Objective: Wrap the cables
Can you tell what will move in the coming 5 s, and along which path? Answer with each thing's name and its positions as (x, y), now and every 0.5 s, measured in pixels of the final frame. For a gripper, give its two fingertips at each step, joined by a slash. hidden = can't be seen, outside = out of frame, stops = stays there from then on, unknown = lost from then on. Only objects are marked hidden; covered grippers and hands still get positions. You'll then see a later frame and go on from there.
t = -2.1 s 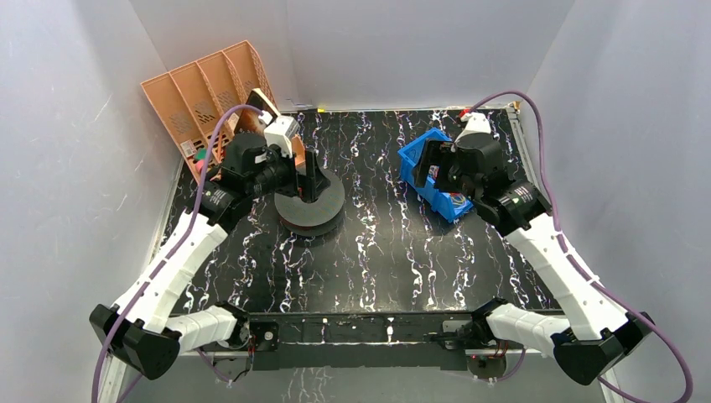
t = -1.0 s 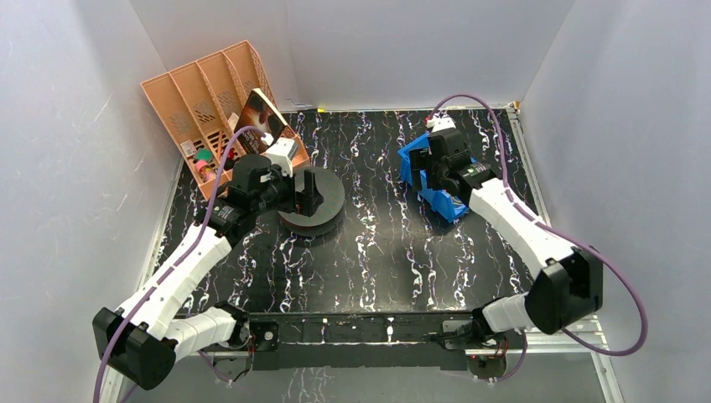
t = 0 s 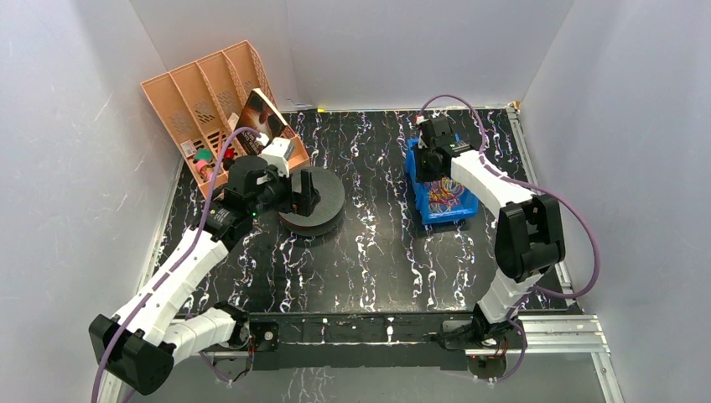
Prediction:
blue plastic bin of wires: (441, 180) (423, 172) (413, 166) stops
red cable: (443, 193) (422, 185) (410, 179) (408, 175) (408, 175) (408, 175) (408, 175) (408, 175) (408, 175) (408, 173) (411, 165)
robot's right gripper: (418, 180)/(421, 180) (394, 168)/(397, 168) (390, 156)/(392, 156) (382, 148)/(399, 152) (399, 143)/(420, 147) (424, 169)/(444, 175) (413, 171)/(427, 180) (417, 173)/(428, 182) (420, 168)/(425, 172) (421, 158)/(421, 158) (440, 102)/(440, 102)

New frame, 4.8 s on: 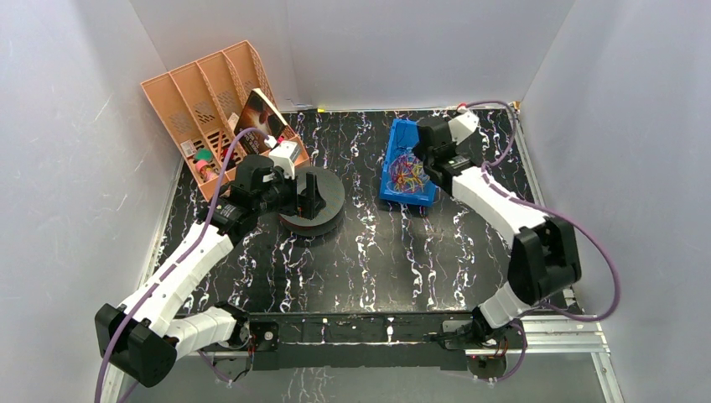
red cable: (409, 171) (414, 153) (415, 139) (419, 119) (443, 110) (498, 144) (518, 152) (513, 143) (506, 131) (498, 120) (497, 121)
robot's left gripper: (295, 195)/(325, 203) (295, 195)/(325, 203) (295, 195)/(325, 203) (295, 195)/(325, 203) (295, 194)/(325, 202) (295, 195)/(325, 203) (295, 195)/(324, 203) (293, 193)/(323, 201) (293, 194)/(323, 201) (296, 194)/(325, 203) (356, 211)/(371, 232)
robot's right gripper: (425, 143)/(425, 143) (443, 91)/(443, 91) (439, 65)/(439, 65) (455, 32)/(455, 32) (516, 29)/(516, 29) (680, 56)/(680, 56) outside outside outside outside (591, 28)/(591, 28)

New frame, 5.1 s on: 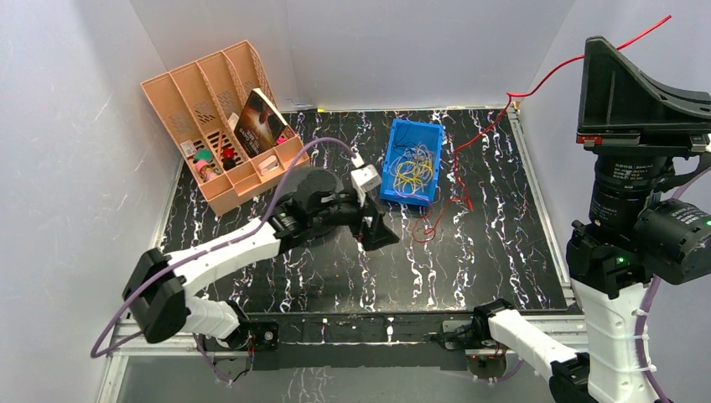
red cable: (497, 122) (491, 129) (492, 135) (492, 138) (489, 147) (481, 148) (469, 167) (455, 197) (447, 219) (426, 230) (414, 243)
robot's left gripper: (385, 214)/(399, 239) (413, 222)/(426, 251) (426, 221)/(434, 240) (434, 229)/(435, 230) (443, 212)/(444, 213) (453, 167)/(453, 169) (443, 204)/(443, 205) (422, 223)/(429, 241) (381, 207)/(398, 233) (351, 181)/(377, 210) (325, 190)/(352, 206)
robot's right gripper: (593, 31)/(593, 31) (571, 55)/(571, 55) (577, 62)/(577, 62) (578, 64)/(578, 64) (580, 78)/(580, 78) (595, 87)/(595, 87) (580, 101)/(580, 101) (517, 125)/(517, 125) (477, 141)/(477, 141) (417, 164)/(417, 164) (390, 191)/(390, 191)

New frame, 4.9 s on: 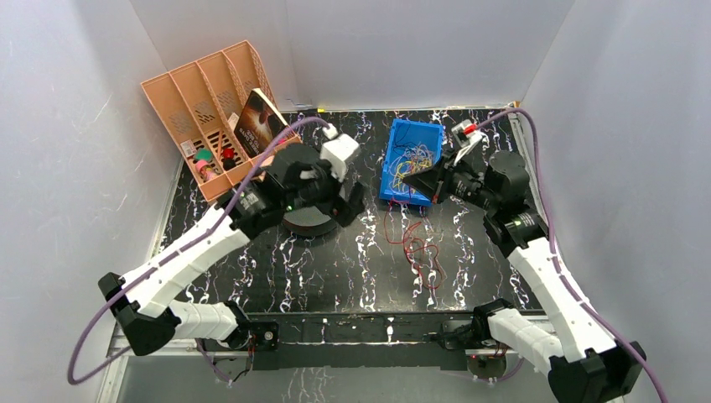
red cable: (416, 243) (406, 248) (402, 252) (400, 253) (400, 253) (400, 253) (399, 252) (396, 248) (394, 246) (393, 242) (402, 243)
robot's left gripper: (337, 183)/(364, 207) (323, 191)/(347, 204) (334, 206)/(348, 214) (345, 215)/(352, 218) (351, 221)/(353, 222) (352, 222)/(352, 222) (349, 210)/(349, 210) (342, 208)/(342, 208) (342, 204)/(342, 204) (341, 205)/(342, 204) (330, 207)/(339, 207)
robot's right gripper: (405, 177)/(405, 177) (368, 212)/(368, 212) (358, 224)/(358, 224) (356, 229)/(356, 229) (350, 230)/(350, 230) (352, 229)/(352, 229) (361, 239)/(366, 223) (365, 235)/(376, 220) (354, 219)/(364, 209) (357, 208)/(357, 208) (374, 203)/(374, 203)

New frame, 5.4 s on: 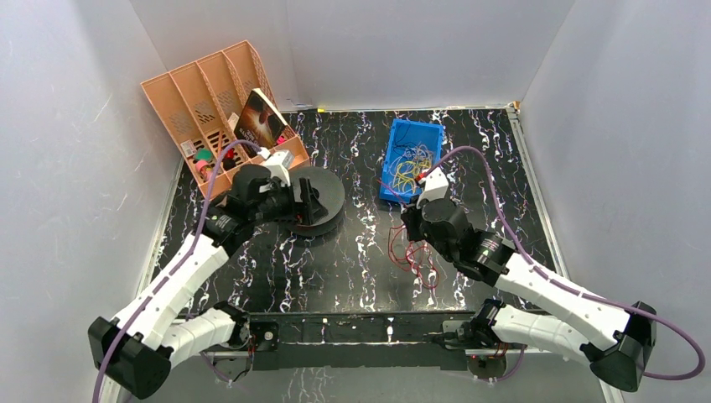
robot's left gripper: (303, 210)/(327, 211) (289, 217)/(320, 227) (266, 207)/(295, 201) (272, 216)/(289, 199) (281, 212)/(294, 195) (279, 220)/(300, 207) (311, 203)/(340, 211) (313, 197)/(335, 214) (323, 192)/(336, 205) (325, 192)/(326, 193) (315, 185)/(317, 186)
robot's right gripper: (403, 215)/(403, 215) (408, 218)/(408, 218) (403, 222)/(403, 222) (401, 222)/(401, 222) (399, 222)/(399, 222) (398, 221)/(398, 221) (408, 218)/(408, 218) (428, 220)/(428, 220) stops

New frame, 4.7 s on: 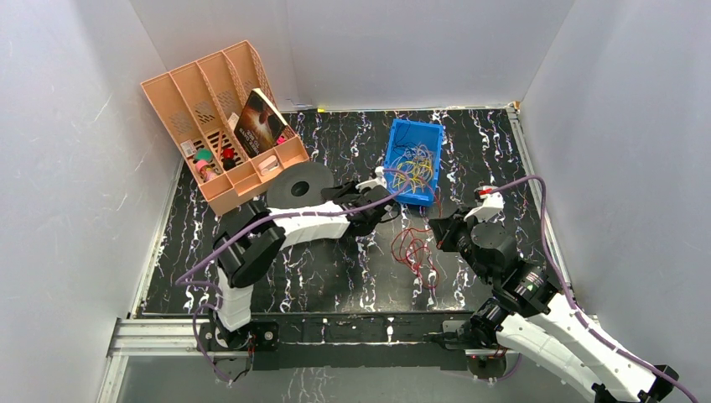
dark grey spool: (301, 195) (315, 201) (315, 223) (335, 236) (343, 240) (346, 240) (351, 236) (357, 230) (365, 224) (372, 218) (374, 214)
robot's left gripper: (324, 191)/(325, 192) (315, 186)/(316, 186) (309, 204)/(311, 204) (324, 218)/(326, 219) (331, 220)/(332, 221) (333, 224)/(339, 227) (331, 221)/(343, 228) (325, 219)/(343, 231) (335, 222)/(341, 226) (344, 218)/(345, 218) (349, 210)/(350, 211)
robot's right gripper: (431, 220)/(431, 220) (431, 220)/(431, 220) (427, 213)/(427, 213) (417, 216)/(417, 216) (406, 221)/(406, 221) (401, 229)/(401, 229) (396, 232)/(396, 232) (388, 230)/(388, 230) (392, 227)/(392, 227) (399, 226)/(399, 226) (407, 223)/(407, 223)

